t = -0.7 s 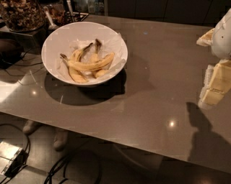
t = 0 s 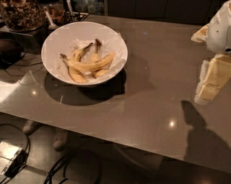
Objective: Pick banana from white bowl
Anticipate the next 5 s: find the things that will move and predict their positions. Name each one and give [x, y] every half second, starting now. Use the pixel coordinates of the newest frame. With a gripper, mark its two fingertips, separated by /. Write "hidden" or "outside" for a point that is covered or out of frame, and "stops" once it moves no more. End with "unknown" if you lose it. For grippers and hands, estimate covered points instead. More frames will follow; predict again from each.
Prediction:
robot gripper: [200, 102]/[192, 39] [193, 96]/[182, 35] [185, 89]/[172, 31] [169, 83]/[157, 28] [146, 73]/[133, 27] [142, 73]/[130, 27] [130, 71]/[121, 28] [115, 69]/[110, 29] [105, 68]/[102, 33] [98, 69]/[98, 38] [95, 71]/[96, 45]

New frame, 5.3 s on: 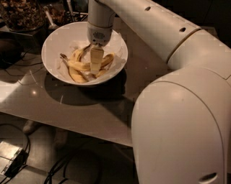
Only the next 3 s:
yellow banana: [89, 65] [89, 65] [92, 63] [97, 60] [102, 58] [109, 58] [114, 59]
robot gripper: [95, 73]/[95, 52] [95, 72]/[95, 59] [97, 71]/[98, 60] [100, 68]/[102, 57] [104, 65]/[106, 55] [110, 67]/[112, 55] [115, 69]/[117, 56]

